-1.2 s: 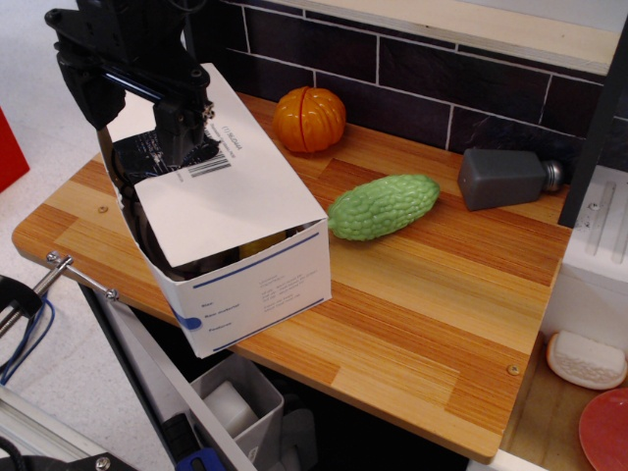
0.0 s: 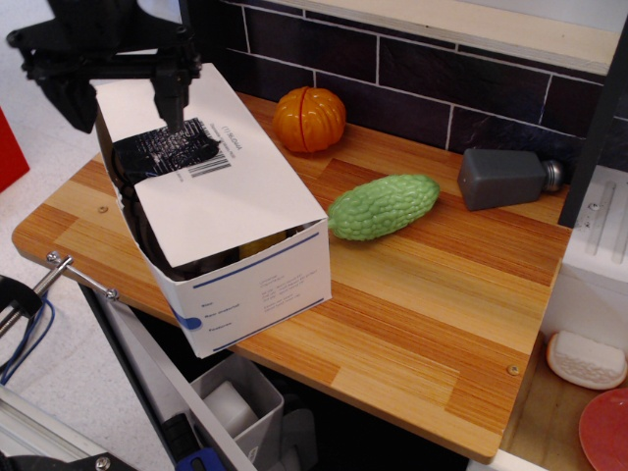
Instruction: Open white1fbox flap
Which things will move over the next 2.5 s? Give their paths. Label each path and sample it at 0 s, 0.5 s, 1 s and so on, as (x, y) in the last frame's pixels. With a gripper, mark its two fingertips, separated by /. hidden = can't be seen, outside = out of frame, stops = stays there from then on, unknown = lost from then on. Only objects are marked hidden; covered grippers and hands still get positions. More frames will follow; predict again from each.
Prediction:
black robot gripper: (85, 132)/(176, 131) (92, 158)/(180, 152) (98, 176)/(181, 165) (107, 192)/(186, 178) (113, 181)/(193, 168) (116, 164)/(198, 154)

